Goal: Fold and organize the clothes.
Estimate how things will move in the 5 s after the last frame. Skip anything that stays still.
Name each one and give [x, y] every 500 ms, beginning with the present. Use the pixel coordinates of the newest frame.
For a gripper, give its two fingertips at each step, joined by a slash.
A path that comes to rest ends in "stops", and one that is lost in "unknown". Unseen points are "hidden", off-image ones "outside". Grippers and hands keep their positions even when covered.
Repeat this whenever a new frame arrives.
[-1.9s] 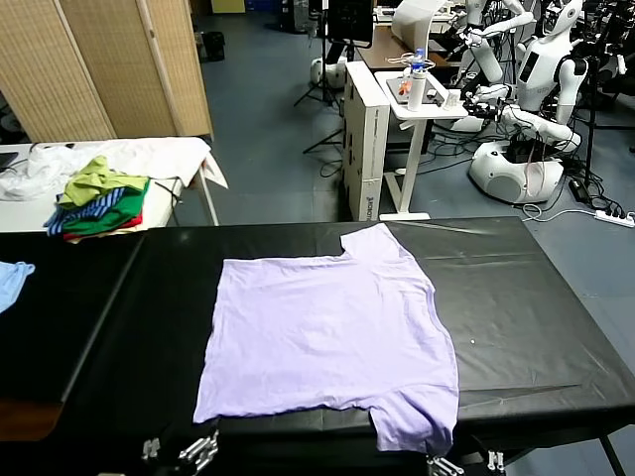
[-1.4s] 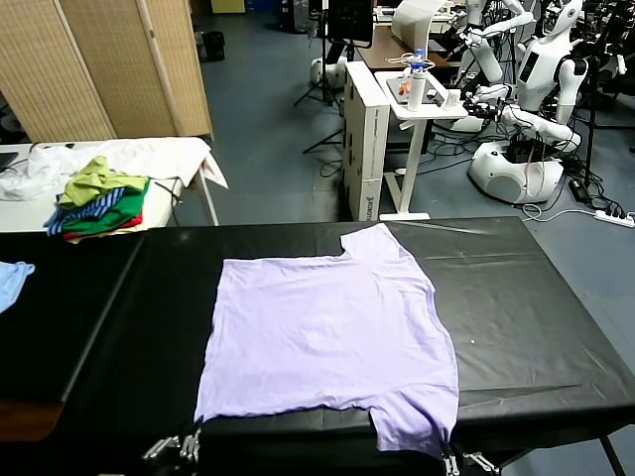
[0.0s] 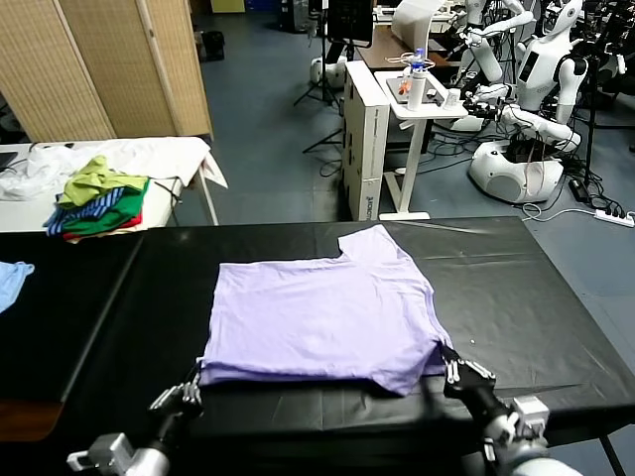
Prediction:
lavender T-shirt: [329, 317] [326, 308] [326, 307] [329, 308] [329, 308] [329, 308] [325, 318] [323, 324] [322, 328] [321, 332] [320, 333]
robot's left gripper: [204, 361]/[208, 360] [211, 334]/[214, 333] [211, 332]/[217, 331] [194, 353]/[232, 347] [194, 376]/[233, 369] [210, 364]/[224, 361] [197, 375]/[201, 374] [176, 401]/[195, 399] [165, 376]/[210, 371] [187, 308]/[223, 300] [196, 285]/[229, 278]
robot's right gripper: [420, 302]/[417, 303] [435, 329]/[431, 329] [450, 348]/[428, 350] [458, 350]/[419, 355] [454, 362]/[429, 366] [441, 388]/[436, 389] [433, 360]/[429, 361] [449, 286]/[411, 293] [425, 257]/[390, 262] [412, 254]/[380, 258] [410, 258]/[378, 262]

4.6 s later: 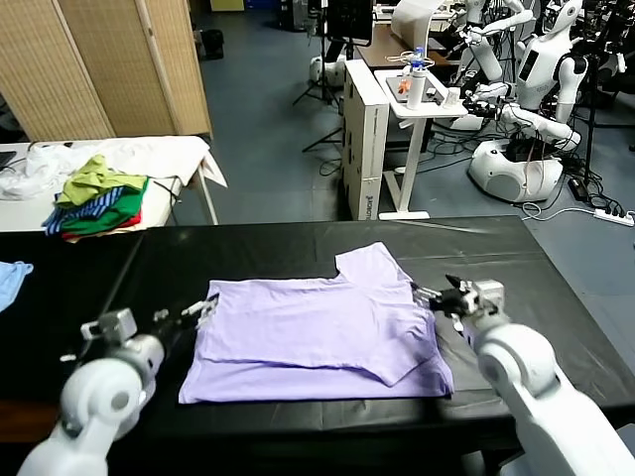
lavender T-shirt: [320, 333] [320, 333] [320, 333] [320, 333] [321, 332] [322, 330] [321, 333] [320, 341] [320, 349] stops
robot's left gripper: [188, 299]/[222, 291] [196, 286]/[228, 280] [195, 289]/[227, 282] [202, 284]/[232, 278] [217, 282]/[224, 280] [215, 274]/[221, 273] [206, 284]/[212, 283] [201, 310]/[207, 310] [202, 348]/[209, 348] [184, 361]/[213, 359] [180, 337]/[219, 331]
robot's right gripper: [412, 255]/[379, 259] [410, 258]/[378, 262] [408, 259]/[376, 263] [403, 246]/[381, 249] [404, 246]/[401, 246] [419, 269]/[416, 270] [422, 324]/[419, 325] [422, 336]/[419, 337] [425, 327]/[422, 328] [444, 295]/[415, 296] [438, 298]/[403, 298]

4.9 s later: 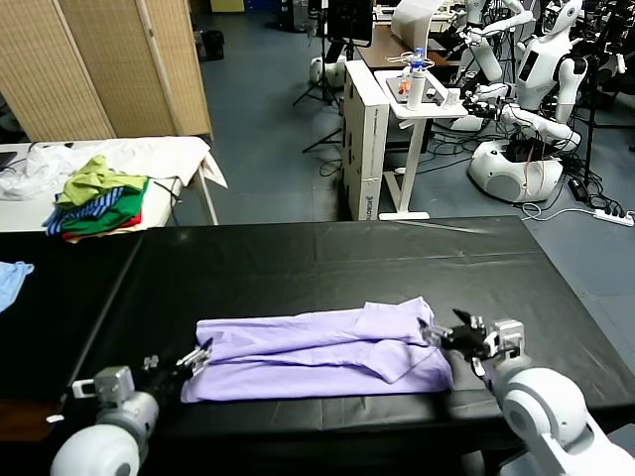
lavender T-shirt: [319, 352] [319, 352] [320, 352] [322, 350] [323, 349] [323, 349] [323, 349] [287, 348] [250, 346] [228, 345] [257, 346]
robot's left gripper: [178, 344]/[217, 338] [187, 330]/[223, 324] [192, 330]/[224, 323] [211, 321]/[214, 320] [190, 325]/[220, 319] [193, 347]/[228, 337] [195, 352]/[230, 342] [216, 349]/[221, 348] [175, 333]/[181, 333] [116, 316]/[122, 317] [212, 326]/[217, 326]
robot's right gripper: [441, 297]/[406, 298] [435, 301]/[400, 302] [428, 301]/[420, 301] [435, 298]/[431, 298] [474, 312]/[433, 313] [472, 317]/[430, 318] [467, 314]/[426, 316] [468, 314]/[426, 316] [464, 317]/[423, 319] [466, 325]/[425, 326] [465, 332]/[424, 332]

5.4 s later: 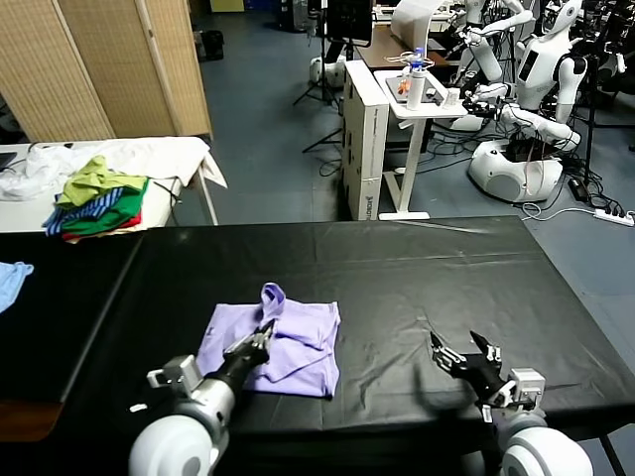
lavender T-shirt: [270, 345] [276, 346] [276, 347] [276, 347] [276, 347] [276, 347] [276, 347] [276, 347] [273, 347] [243, 343] [173, 329]
robot's left gripper: [274, 324]/[278, 323] [301, 325]/[305, 324] [309, 332]/[314, 331] [304, 326]/[337, 317] [230, 313]/[268, 313] [211, 321]/[251, 320] [205, 326]/[242, 321] [212, 336]/[241, 326] [223, 336]/[239, 327] [211, 326]/[214, 325] [119, 291]/[124, 292]
robot's right gripper: [465, 335]/[424, 335] [462, 337]/[421, 338] [448, 332]/[408, 336] [390, 314]/[354, 324] [341, 308]/[307, 324] [363, 305]/[328, 323] [397, 304]/[359, 318] [405, 311]/[366, 323] [404, 313]/[365, 326] stops

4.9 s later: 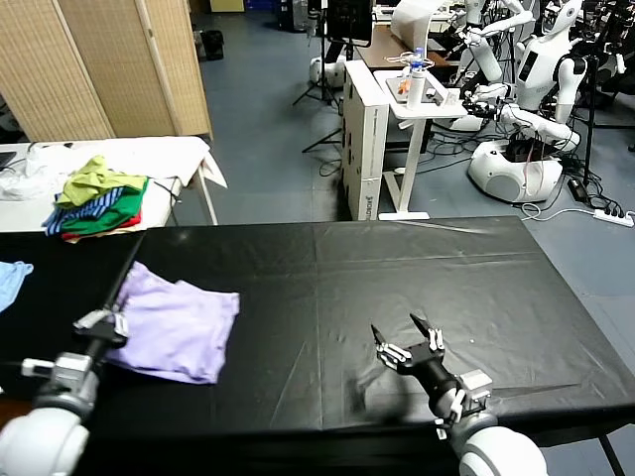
lavender T-shirt: [170, 328] [187, 330] [204, 332] [216, 334] [224, 338] [233, 341] [254, 339] [276, 338] [297, 336] stops
robot's left gripper: [139, 301]/[144, 302] [110, 275]/[116, 276] [224, 307]/[229, 307] [271, 321]/[286, 320] [238, 320]/[277, 319] [224, 322]/[264, 320] [216, 326]/[256, 323] [208, 330]/[248, 326] [185, 341]/[228, 335] [173, 373]/[219, 371] [160, 394]/[208, 391]
robot's right gripper: [404, 316]/[365, 327] [402, 321]/[363, 333] [398, 327]/[359, 338] [368, 333]/[332, 341] [312, 342]/[277, 351] [298, 347]/[278, 352] [318, 334]/[315, 335] [359, 321]/[354, 323] [404, 312]/[366, 325] [441, 338]/[397, 349] [485, 386]/[434, 387]

